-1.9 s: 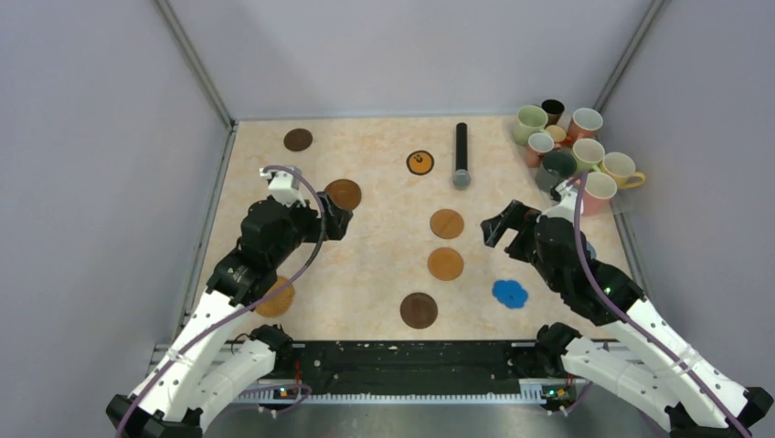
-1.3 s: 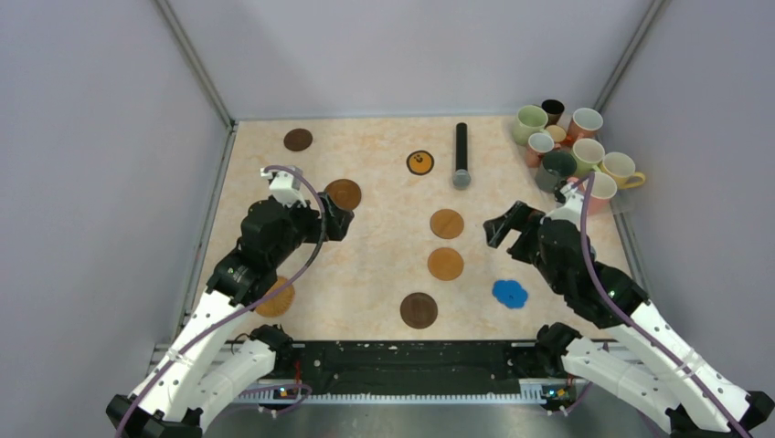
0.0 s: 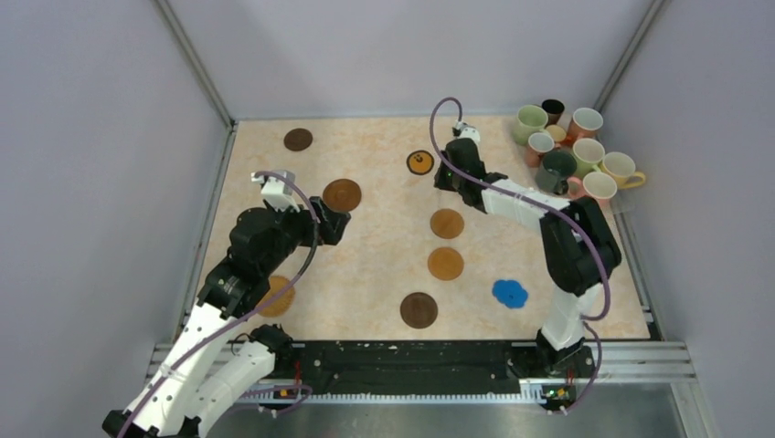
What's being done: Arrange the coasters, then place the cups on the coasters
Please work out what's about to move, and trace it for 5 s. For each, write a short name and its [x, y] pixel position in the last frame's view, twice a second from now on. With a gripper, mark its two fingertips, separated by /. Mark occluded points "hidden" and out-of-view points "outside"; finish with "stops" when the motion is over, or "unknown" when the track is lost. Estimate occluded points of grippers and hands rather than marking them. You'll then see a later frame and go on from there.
orange coaster with black rim: [419, 162] [419, 162] [419, 162] [417, 171] [415, 181] [413, 186] stops
robot's left gripper: [317, 213]/[348, 214] [317, 214]/[349, 215] [318, 214]/[350, 215] [317, 215]/[349, 216] [316, 215]/[349, 216] [316, 215]/[349, 216] [318, 214]/[350, 217] [324, 216]/[329, 215] [322, 204]/[322, 204] [324, 209]/[324, 209] [330, 200]/[330, 200]
robot's right gripper: [435, 177]/[436, 177] [423, 160]/[424, 160] [427, 152]/[427, 152] [420, 155]/[421, 155] [419, 169]/[420, 169] [419, 176]/[420, 176] [422, 179]/[423, 179] [447, 217]/[449, 216] [471, 227]/[476, 226] stops

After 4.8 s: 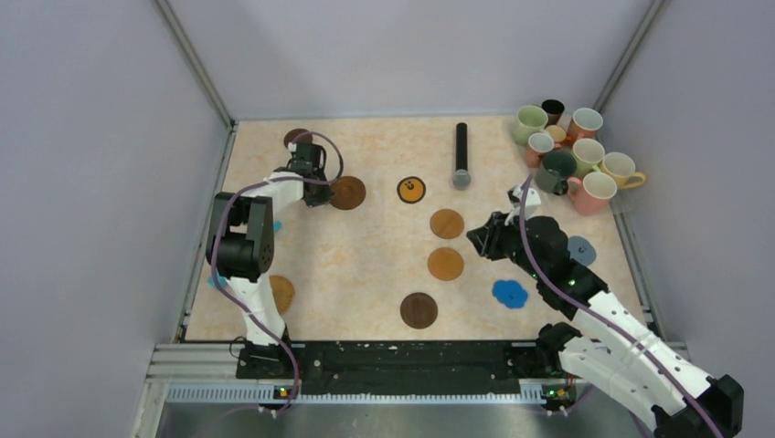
medium brown wooden coaster: [346, 192] [354, 190] [361, 188] stops
robot's left gripper: [327, 201]/[327, 201] [340, 197]/[340, 197] [347, 197]/[348, 196] [349, 197]/[349, 196] [360, 176]/[360, 176] [365, 187]/[365, 187] [368, 190]/[369, 190] [350, 155]/[357, 152] [295, 128]/[303, 117] [297, 133]/[298, 132] [299, 141]/[299, 141]
robot's right gripper: [469, 232]/[476, 230] [469, 231]/[478, 230] [470, 231]/[478, 230] [469, 231]/[478, 230] [470, 234]/[479, 233] [470, 235]/[479, 233] [471, 234]/[479, 233] [470, 235]/[481, 233] [460, 239]/[486, 237] [455, 237]/[479, 235] [452, 232]/[476, 230]

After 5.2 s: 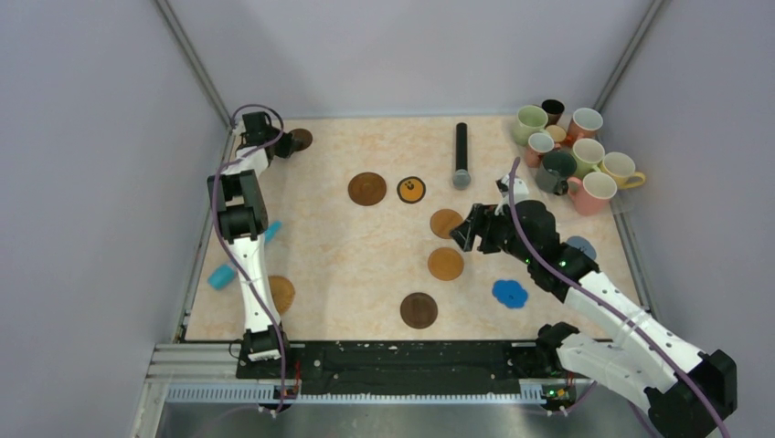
small dark brown coaster: [298, 139] [305, 142] [329, 144] [351, 144] [372, 145] [385, 153] [389, 160] stops
robot's left gripper: [299, 141]/[299, 141] [314, 141]/[314, 141] [340, 141]/[340, 141] [369, 142]/[369, 142] [385, 147]/[385, 147] [394, 154]/[394, 154] [399, 160]/[399, 160] [402, 162]/[402, 162] [403, 165]/[406, 162] [375, 152]/[397, 136] [344, 208]/[374, 201]

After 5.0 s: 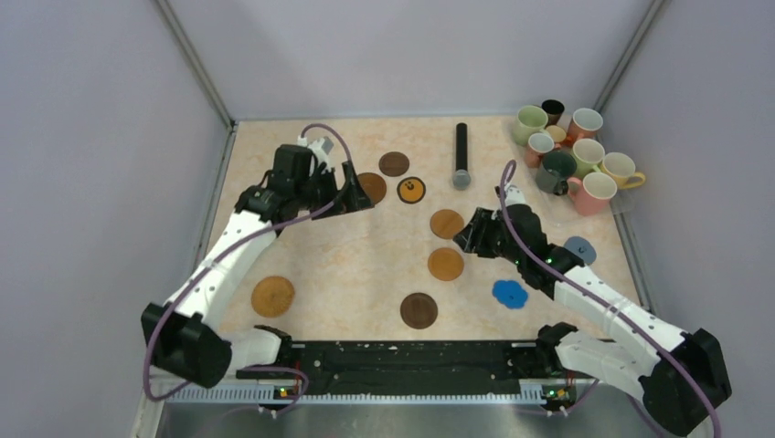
light wooden coaster: [446, 264] [446, 264] [446, 264] [446, 264] [446, 264] [446, 264] [446, 264] [446, 264] [437, 262] [413, 253] [391, 241]
robot's left gripper: [342, 210]/[371, 203] [297, 223]/[333, 219] [296, 222]/[332, 218] [297, 222]/[332, 218] [297, 222]/[333, 218] [297, 222]/[333, 218] [295, 222]/[331, 218] [294, 222]/[330, 217] stops
robot's right gripper: [455, 236]/[469, 238] [462, 239]/[463, 239] [463, 238]/[463, 238] [468, 230]/[468, 230] [457, 225]/[457, 225] [457, 224]/[457, 224] [451, 231]/[452, 231] [450, 258]/[451, 258] [433, 262]/[434, 262] [398, 249]/[398, 249] [383, 227]/[383, 227]

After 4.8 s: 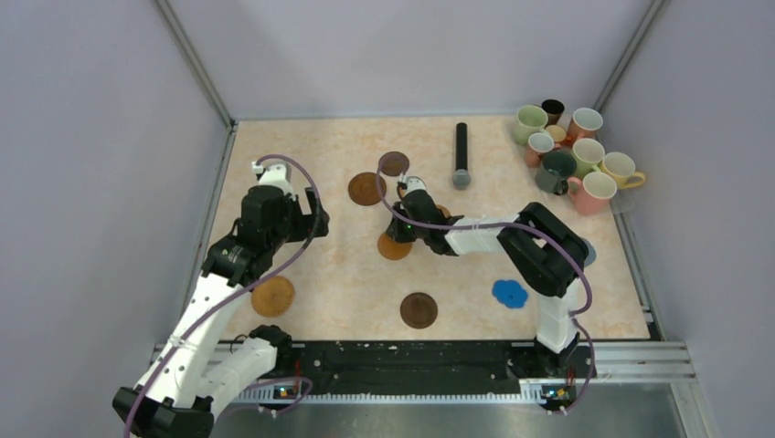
light wooden coaster: [395, 244] [383, 232] [386, 225] [388, 218] stops
dark brown wooden coaster: [418, 310] [418, 310] [418, 310] [418, 310] [418, 310] [418, 310] [418, 310] [418, 310] [397, 290] [375, 270] [354, 250]
robot's left gripper: [290, 221]/[326, 216] [289, 220]/[325, 215] [289, 220]/[325, 215] [289, 221]/[325, 215] [288, 221]/[324, 214] [285, 222]/[321, 215] [285, 221]/[321, 214] [283, 221]/[319, 214] [281, 221]/[316, 213] [280, 221]/[315, 212] [304, 232]/[332, 227]
robot's right gripper: [387, 232]/[388, 232] [388, 220]/[388, 220] [395, 212]/[396, 212] [395, 207]/[396, 207] [397, 205]/[397, 205] [410, 256]/[411, 256] [415, 304]/[416, 304] [413, 304]/[414, 304] [397, 293]/[397, 292] [361, 264]/[361, 264] [351, 236]/[351, 236]

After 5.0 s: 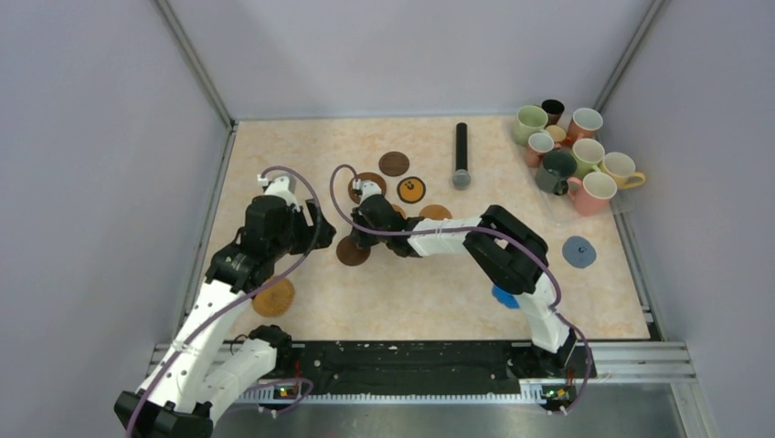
dark brown wooden coaster: [354, 250] [354, 250] [352, 250] [342, 251] [335, 253] [335, 253] [335, 252] [335, 252] [336, 243] [338, 232] [339, 221]
robot's left gripper: [307, 234]/[334, 229] [344, 254]/[355, 249] [362, 259]/[368, 255] [357, 251]/[364, 247] [344, 245]/[347, 244] [331, 260]/[331, 260] [332, 262]/[332, 262] [339, 241]/[339, 241] [344, 223]/[344, 223] [344, 212]/[344, 212] [345, 208]/[345, 208]
robot's right gripper: [350, 236]/[351, 236] [389, 206]/[390, 206] [425, 228]/[426, 228] [426, 233]/[427, 233] [427, 236]/[427, 236] stops

